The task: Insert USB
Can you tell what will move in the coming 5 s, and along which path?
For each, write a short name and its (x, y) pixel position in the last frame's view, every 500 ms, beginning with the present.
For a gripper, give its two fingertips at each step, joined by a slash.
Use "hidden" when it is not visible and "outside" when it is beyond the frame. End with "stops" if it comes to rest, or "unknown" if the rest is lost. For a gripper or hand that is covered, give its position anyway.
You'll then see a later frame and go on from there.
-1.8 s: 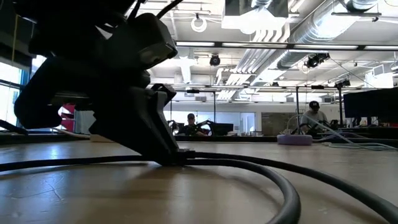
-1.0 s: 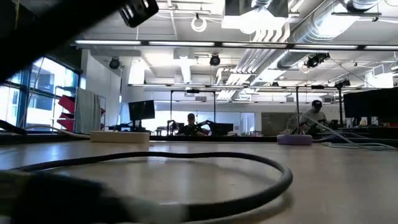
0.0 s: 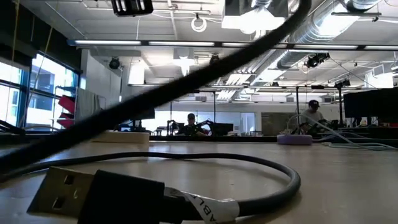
black USB cable: (155, 146) (174, 131) (185, 147) (197, 142) (211, 140) (224, 141) (224, 149) (224, 156) (187, 157) (162, 148) (162, 143)

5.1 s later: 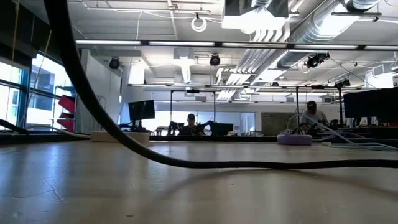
black USB cable: (162, 143) (162, 143) (201, 163) (238, 180) (243, 180) (242, 180) (240, 180) (239, 180) (192, 164) (164, 151) (156, 144)
robot's left gripper: outside outside outside outside (165, 27)/(158, 16) (207, 156)/(206, 157) (201, 161)/(201, 161) (199, 162)/(197, 164) (186, 162)/(186, 162) (183, 41)/(183, 41) outside

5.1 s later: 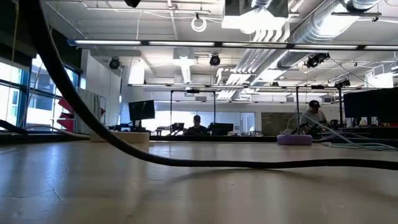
black USB cable: (152, 144) (173, 161) (165, 157) (162, 156) (162, 157) (162, 157) (162, 157) (162, 156) (174, 162) stops

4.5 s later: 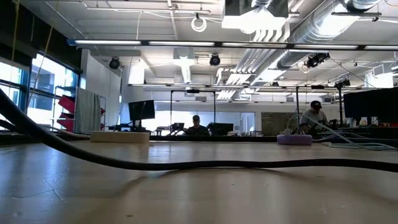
black USB cable: (174, 162) (173, 162) (172, 162) (166, 159) (207, 149) (277, 119) (307, 144) (326, 185) (330, 193) stops

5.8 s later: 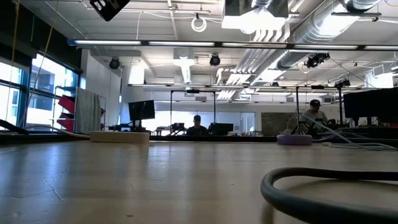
black USB cable: (330, 192) (335, 194) (337, 196) (326, 176) (309, 144) (280, 127) (235, 133) (207, 137) (204, 137) (199, 137) (196, 137)

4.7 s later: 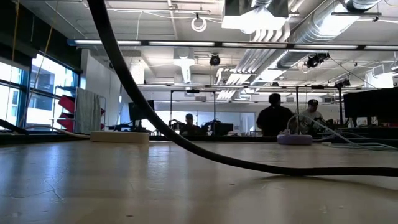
black USB cable: (196, 137) (196, 137) (224, 140) (175, 151) (249, 135) (307, 115) (317, 114) hidden hidden hidden hidden

